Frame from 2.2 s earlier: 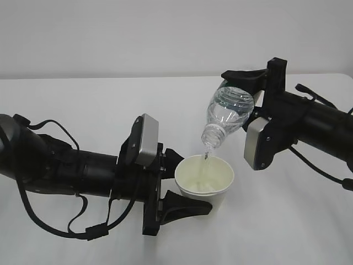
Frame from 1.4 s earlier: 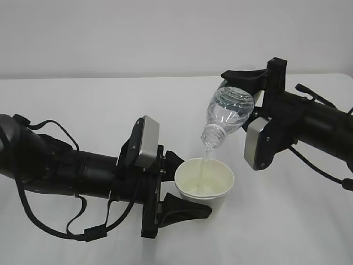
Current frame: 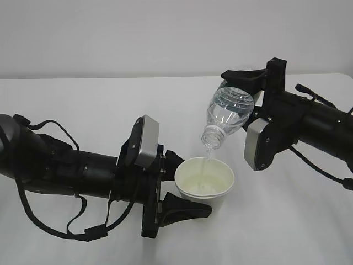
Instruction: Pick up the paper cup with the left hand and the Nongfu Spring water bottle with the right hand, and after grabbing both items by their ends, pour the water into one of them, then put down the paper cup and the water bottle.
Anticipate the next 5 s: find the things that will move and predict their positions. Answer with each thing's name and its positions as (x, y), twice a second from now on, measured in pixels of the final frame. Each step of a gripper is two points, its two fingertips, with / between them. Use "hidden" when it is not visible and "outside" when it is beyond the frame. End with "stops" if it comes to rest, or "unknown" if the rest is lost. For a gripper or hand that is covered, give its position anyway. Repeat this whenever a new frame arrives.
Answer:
robot's left gripper: (208, 182)/(211, 210) (208, 182)/(211, 210) (208, 182)/(211, 210) (208, 182)/(211, 210) (208, 182)/(211, 210) (208, 182)/(211, 210) (208, 181)/(211, 209) (208, 179)/(212, 207) (208, 179)/(212, 206) (207, 176)/(212, 203) (207, 176)/(212, 203)

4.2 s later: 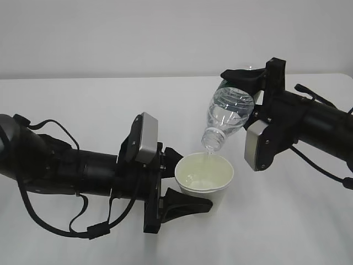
white paper cup: (204, 183) (204, 181) (204, 181) (204, 180) (204, 179) (204, 179) (204, 178) (204, 177) (200, 163) (193, 148) (184, 134)
clear water bottle with green label: (232, 109) (232, 107) (233, 103) (239, 92) (248, 82) (263, 76) (277, 71) (291, 78) (302, 83) (305, 84) (306, 84)
robot's left gripper: (208, 178)/(212, 205) (207, 176)/(212, 203) (207, 176)/(212, 203) (207, 176)/(212, 203) (207, 175)/(212, 201) (207, 174)/(212, 201) (207, 173)/(212, 199) (207, 172)/(212, 198) (204, 159)/(212, 182) (194, 138)/(207, 155) (184, 128)/(198, 142)
robot's right gripper: (224, 97)/(225, 74) (224, 97)/(226, 74) (223, 98)/(227, 73) (227, 92)/(236, 67) (233, 86)/(247, 62) (239, 80)/(257, 59) (256, 87)/(278, 72) (269, 96)/(292, 85) (282, 101)/(306, 92) stops

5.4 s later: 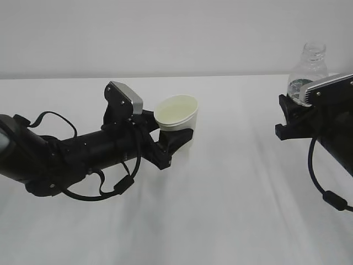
white paper cup: (176, 121) (167, 117) (145, 109) (125, 102) (104, 97) (87, 94) (68, 93) (64, 99) (64, 107) (64, 111) (63, 112)
robot's left gripper: (176, 120)/(192, 133) (165, 117)/(182, 128) (143, 108)/(160, 117) (124, 103)/(141, 110) (105, 98)/(122, 104) (84, 95)/(102, 99) (67, 93)/(85, 96) (61, 99)/(80, 102) (61, 109)/(80, 112) (62, 108)/(81, 111) (62, 112)/(81, 115)

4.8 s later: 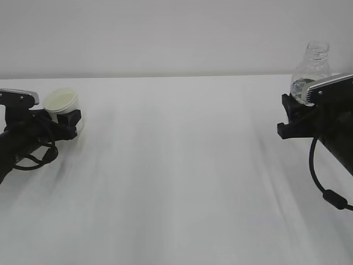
clear water bottle with green label: (309, 83) (309, 83) (309, 83) (309, 83) (312, 83) (319, 84) (315, 92) (302, 102) (293, 110) (290, 114) (290, 116)
robot's left gripper: (62, 111)/(81, 113) (62, 113)/(81, 115) (60, 110)/(82, 113) (59, 124)/(81, 127) (51, 128)/(75, 132) (67, 130)/(90, 137) (90, 134)/(111, 144) (92, 131)/(113, 141) stops
robot's right gripper: (286, 100)/(312, 92) (286, 100)/(312, 92) (286, 100)/(312, 92) (286, 100)/(312, 92) (286, 100)/(312, 92) (298, 100)/(324, 94) (296, 108)/(322, 104) (280, 117)/(303, 114) (274, 124)/(297, 121) (270, 126)/(295, 123) (270, 128)/(299, 123)

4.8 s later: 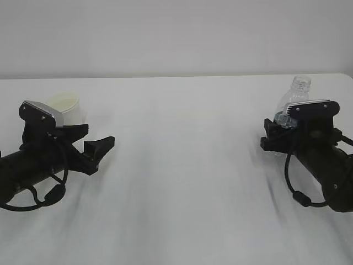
robot's left gripper: (93, 131)/(113, 141) (86, 129)/(108, 139) (72, 123)/(95, 133) (42, 81)/(71, 91) outside/(17, 40) outside outside outside stops
robot's right gripper: (268, 125)/(297, 121) (277, 129)/(307, 125) (289, 137)/(322, 132) (307, 118)/(343, 112) (321, 99)/outside (330, 94)/outside (343, 94)/outside outside outside outside outside

